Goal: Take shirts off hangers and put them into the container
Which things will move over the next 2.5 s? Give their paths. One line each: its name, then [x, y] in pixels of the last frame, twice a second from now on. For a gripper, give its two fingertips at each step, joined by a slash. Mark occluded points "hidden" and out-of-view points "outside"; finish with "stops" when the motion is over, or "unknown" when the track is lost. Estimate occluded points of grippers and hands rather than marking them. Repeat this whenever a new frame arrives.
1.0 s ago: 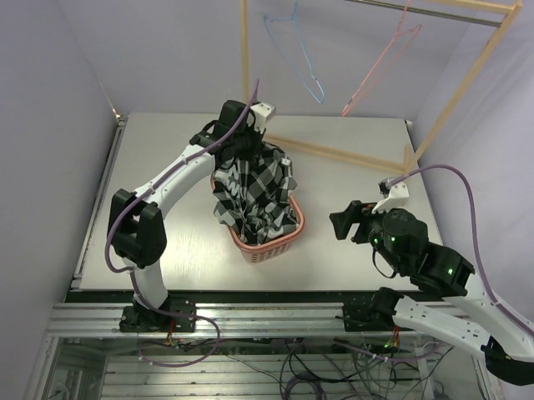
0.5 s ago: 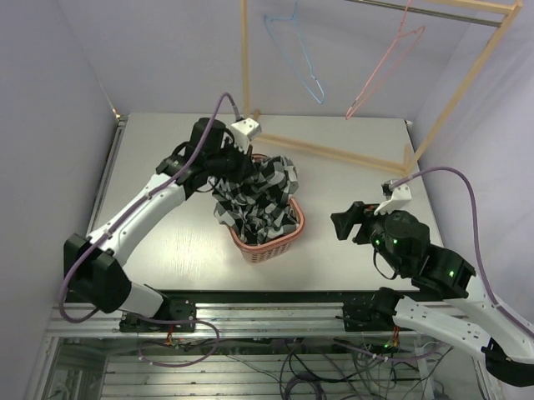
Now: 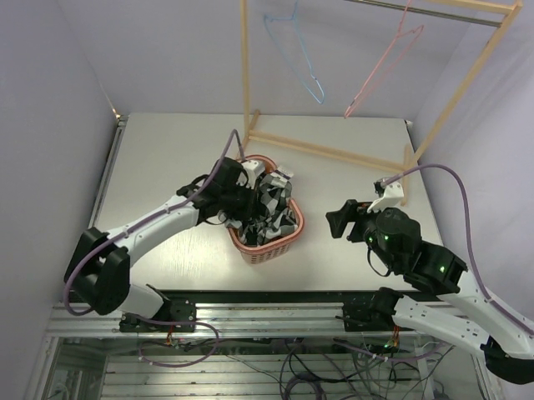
left gripper: [261, 212]/[256, 216] [272, 219]/[266, 222] [270, 219]/[265, 223] [277, 203]/[266, 214] [215, 158]/[211, 174] [171, 168]/[168, 180]
right gripper: [326, 215]/[334, 238] [325, 215]/[334, 238] [322, 215]/[330, 238] [317, 217]/[326, 238] [312, 217]/[320, 238] [313, 214]/[322, 237]

